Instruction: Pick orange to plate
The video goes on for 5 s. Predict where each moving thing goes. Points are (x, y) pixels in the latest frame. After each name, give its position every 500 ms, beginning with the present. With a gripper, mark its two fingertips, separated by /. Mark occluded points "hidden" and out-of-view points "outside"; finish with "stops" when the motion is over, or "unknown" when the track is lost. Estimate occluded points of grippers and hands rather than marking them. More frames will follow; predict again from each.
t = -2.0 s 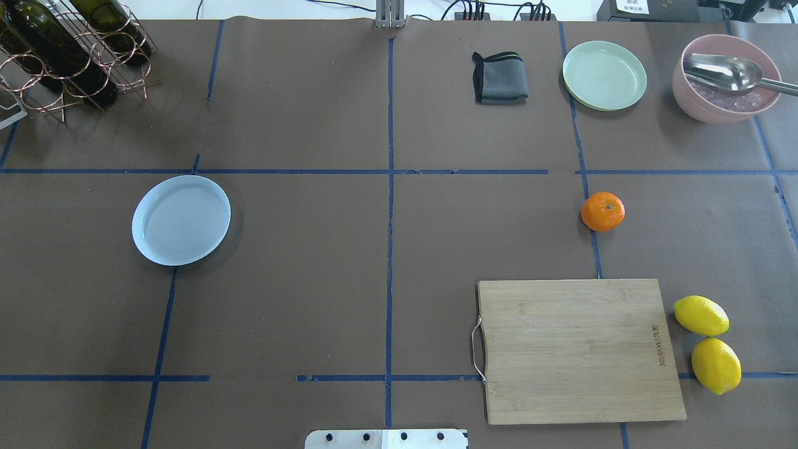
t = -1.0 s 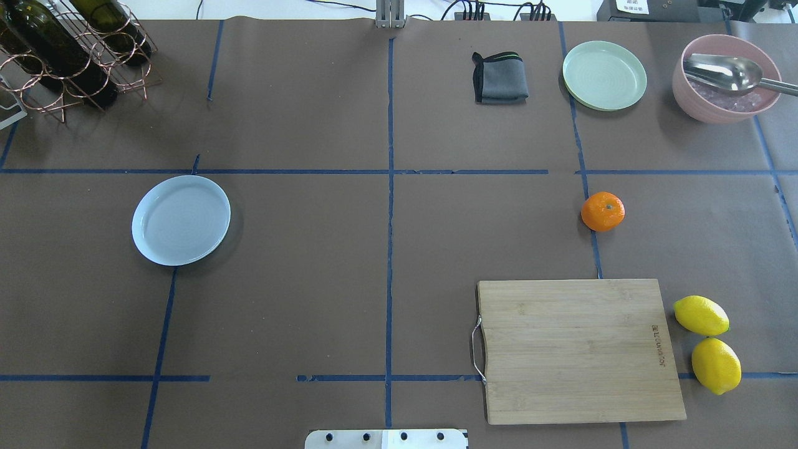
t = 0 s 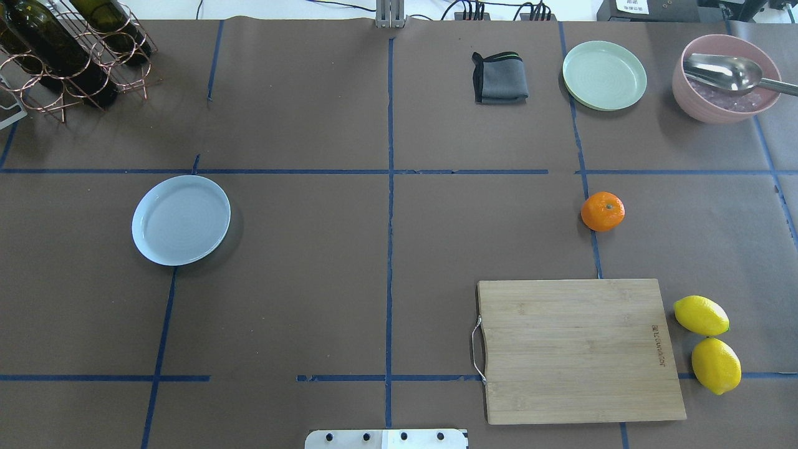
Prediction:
light blue plate: (181, 220) (181, 220) (181, 220) (181, 220) (179, 220) (192, 216) (247, 195) (358, 213) (387, 225) stops
robot's left gripper: outside outside/(21, 139) (82, 176)/(123, 182) (110, 207)/(146, 208) (127, 214)/(146, 215) (143, 214)/(144, 214) (196, 188)/(197, 188) (318, 209)/(319, 208) (346, 231)/(352, 231) (318, 212)/(354, 213) (195, 139)/(239, 158)

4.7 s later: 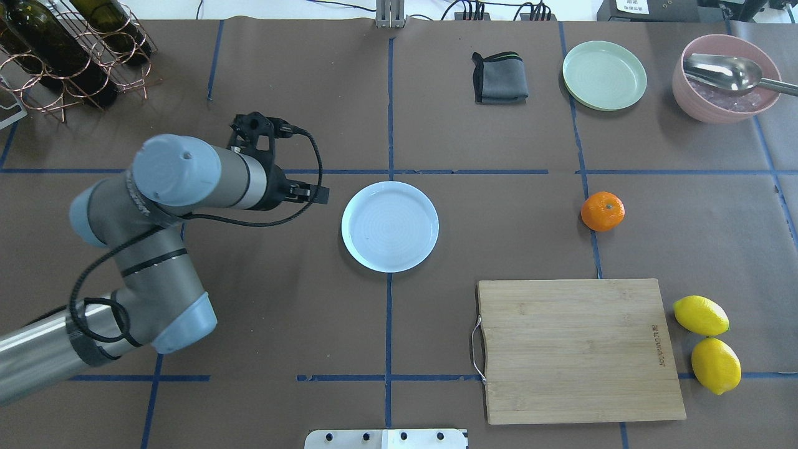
orange: (602, 211) (602, 211) (602, 211) (602, 211) (602, 211) (602, 211) (602, 211) (602, 211) (603, 211) (577, 203) (494, 192)
robot's left gripper: (279, 188)/(322, 195) (111, 98)/(154, 125) outside outside outside outside outside stops
robot's right gripper: outside outside outside (776, 148)/outside (702, 152)/(746, 140) (627, 177)/(672, 167) (601, 204)/(645, 192) (588, 215)/(630, 202) (585, 217)/(626, 204) (568, 206)/(601, 197) (479, 191)/(514, 188)

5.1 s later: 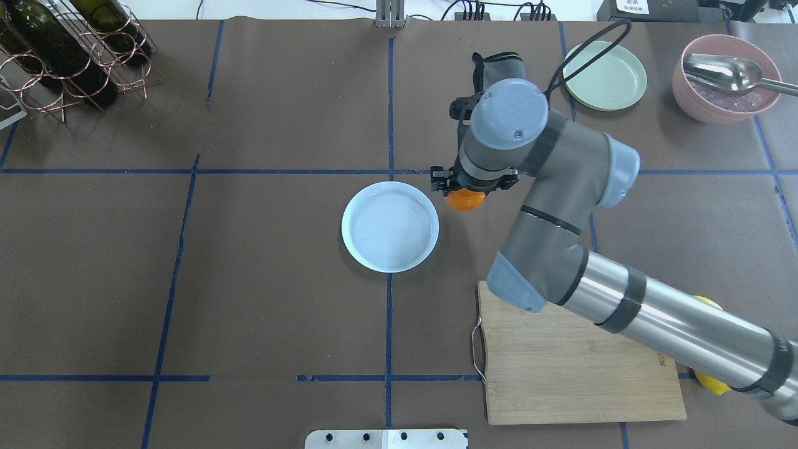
orange: (465, 191) (404, 206) (394, 214) stops
robot's right gripper: (451, 192)/(487, 190) (384, 204)/(419, 206) (376, 218)/(412, 220) (370, 204)/(416, 207) (435, 145)/(485, 145) (593, 112)/(639, 101) (774, 133)/outside outside outside stops

